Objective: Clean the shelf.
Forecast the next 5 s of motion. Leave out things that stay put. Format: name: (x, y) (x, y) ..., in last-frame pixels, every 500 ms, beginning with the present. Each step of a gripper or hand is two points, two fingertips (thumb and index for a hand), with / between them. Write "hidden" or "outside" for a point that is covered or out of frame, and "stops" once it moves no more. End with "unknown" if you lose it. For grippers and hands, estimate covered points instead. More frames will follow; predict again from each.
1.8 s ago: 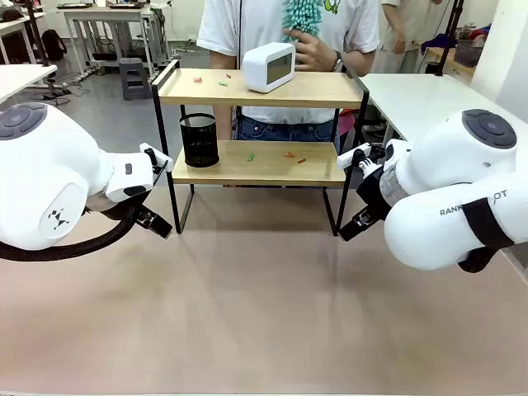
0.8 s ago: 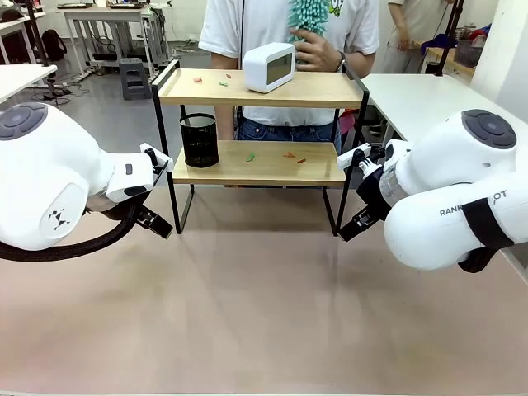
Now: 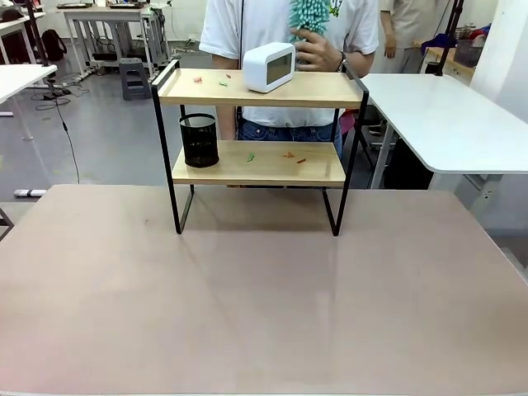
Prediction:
turquoise microfiber duster: (309, 11) (369, 22) (402, 85) (420, 110) (423, 110) (422, 110) (419, 110) (417, 109) (416, 109) (417, 114) (440, 126)
human hand with wristwatch on the right: (304, 31)/(291, 31) (363, 48)/(351, 54) (383, 80)/(375, 96) (395, 92)/(388, 113) (398, 92)/(391, 113) (396, 92)/(390, 113) (394, 92)/(388, 112) (392, 92)/(386, 112) (391, 93)/(385, 114) (393, 123)/(383, 137) outside
robot's right gripper: outside outside outside outside outside (473, 128)/(460, 85) (449, 132)/(433, 92) (435, 120)/(433, 114) (435, 124)/(430, 111) (434, 122)/(432, 117) (459, 125)/(457, 121)

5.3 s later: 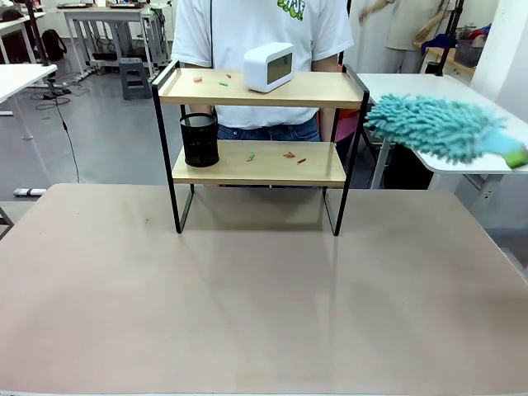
turquoise microfiber duster: (462, 134) (465, 149) (469, 163) (470, 169) (470, 169) (462, 173) (436, 173) (410, 173) (385, 169) (360, 164) (335, 158)
black mesh pen holder: (200, 140) (200, 140) (200, 140) (199, 140) (252, 86) (260, 8) (268, 9) (277, 9) (287, 9) (298, 8) (308, 8)
orange paper scrap: (289, 155) (289, 155) (289, 155) (289, 155) (289, 155) (289, 155) (289, 155) (289, 155) (285, 155) (279, 155) (272, 154)
human hand with wristwatch on the right: outside outside (230, 114)/(233, 124) (207, 116)/(205, 141) (252, 74)/(246, 87) (266, 2)/(259, 9) (274, 1)/(267, 9) (281, 1)/(276, 10) (291, 1)/(286, 10) (303, 0)/(297, 9) (314, 0)/(308, 9)
robot's right gripper: (508, 167)/(505, 163) outside (525, 210)/(523, 207) (525, 210)/(523, 207) (525, 210)/(523, 207) outside (493, 214)/(490, 215) (476, 210)/(473, 210) (407, 189)/(403, 189) (380, 186)/(375, 185) (364, 188)/(359, 187)

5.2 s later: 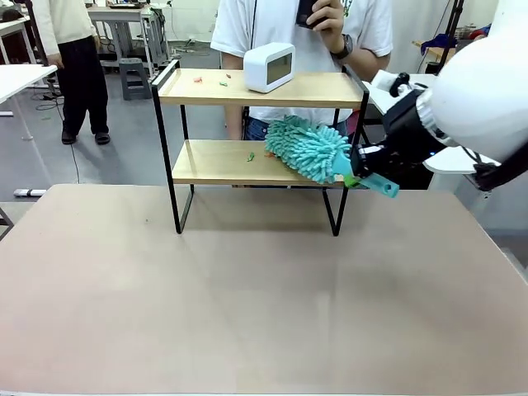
turquoise microfiber duster: (325, 156) (299, 158) (279, 166) (298, 189) (380, 185) (461, 181) (491, 179) stops
black mesh pen holder: (313, 7) (311, 9) (309, 10) (307, 10) (306, 10) (305, 11) (303, 12) (300, 14) (247, 96) (221, 131) (219, 134)
green paper scrap: (251, 157) (239, 160) (223, 180) (199, 245) stops
orange paper scrap: (270, 154) hidden hidden (193, 242) (191, 245) (190, 248) stops
human hand with wristwatch on the right: (318, 0)/(313, 9) (317, 0)/(311, 10) (316, 1)/(310, 11) (314, 1)/(308, 11) (313, 1)/(307, 11) (312, 2)/(306, 12) (310, 2)/(303, 14) (307, 2)/(300, 16) (256, 81)/(248, 94) (267, 69)/(261, 75) (295, 34)/(290, 39)
robot's right gripper: (352, 185)/(348, 184) (312, 182)/(307, 182) (307, 191)/(302, 190) (349, 207)/(347, 207) (421, 206)/(421, 205) outside outside stops

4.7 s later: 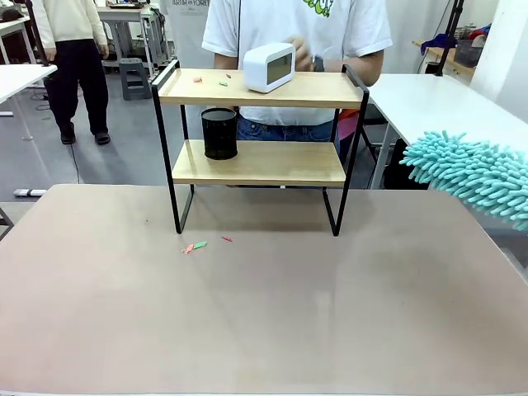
turquoise microfiber duster: (487, 179) (487, 179) (487, 180) (465, 129) (438, 79) (418, 60) (350, 50) (308, 56) (276, 66) (271, 74) (267, 82)
white digital clock: (269, 67) (274, 52) (300, 1) hidden hidden hidden hidden hidden hidden hidden hidden
human hand with wristwatch on the right: (289, 43)/(285, 41) (298, 28)/(294, 38) (296, 7)/(299, 0) (279, 8)/(282, 0) (262, 10)/(266, 0) (257, 3)/(262, 0) (274, 3)/(278, 0) (284, 5)/(287, 0) (291, 7)/(292, 0) stops
robot's right gripper: outside outside outside outside (473, 110)/(470, 107) (463, 106)/(460, 103) (373, 78)/(369, 75) (331, 74)/(326, 72) (297, 90)/(291, 88) (266, 96)/(261, 95) (308, 100)/(304, 98)

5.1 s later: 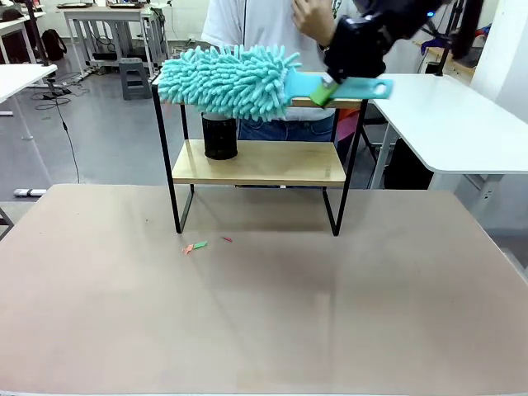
turquoise microfiber duster: (266, 83) (316, 85) (403, 72) (488, 89) (491, 120) (491, 120) (492, 108) (465, 101) (418, 101) (388, 129) (363, 165)
white digital clock: hidden hidden hidden hidden hidden (276, 30) (265, 58) (262, 64) stops
human hand with wristwatch on the right: (293, 7)/(295, 0) (298, 7)/(301, 0) (299, 6)/(302, 0) (299, 5)/(301, 0) (295, 6)/(297, 0) (281, 22)/(264, 21) (271, 37)/(247, 35) outside outside outside outside
robot's left gripper: outside outside outside outside outside outside outside outside/(22, 156) (67, 145)/(112, 164) (96, 133)/(136, 157) (184, 132)/(207, 156)
robot's right gripper: (318, 106)/(314, 104) (384, 106)/(384, 101) (497, 90)/(500, 83) outside outside outside outside outside outside (486, 189)/(491, 184) (440, 207)/(443, 202)

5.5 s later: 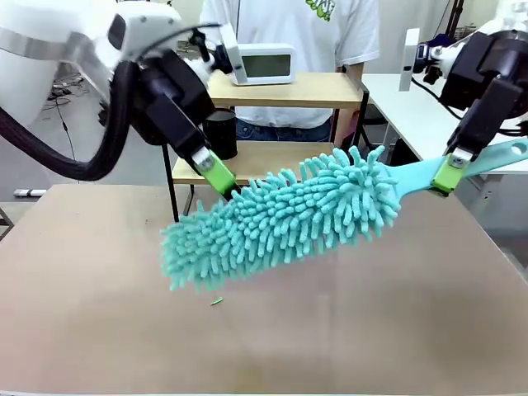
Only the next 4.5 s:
turquoise microfiber duster: (338, 200) (340, 199) (344, 196) (338, 183) (338, 184) (328, 179) (277, 152) (226, 125) (168, 107) (82, 124)
robot's left gripper: (227, 184)/(245, 199) (235, 204)/(251, 216) (235, 192)/(248, 204) (241, 214)/(256, 225) (246, 225)/(256, 232) (252, 231)/(254, 232) (246, 235)/(249, 236) (214, 226)/(218, 227) (110, 143)/(117, 147) (31, 101)/(35, 109)
robot's right gripper: (436, 194)/(439, 189) (442, 191)/(445, 186) (455, 186)/(459, 181) (448, 181)/(452, 175) (448, 181)/(452, 175) (442, 187)/(463, 161) (434, 181)/(465, 137) (434, 179)/(445, 135) (454, 217)/(453, 176) (459, 213)/(461, 172)

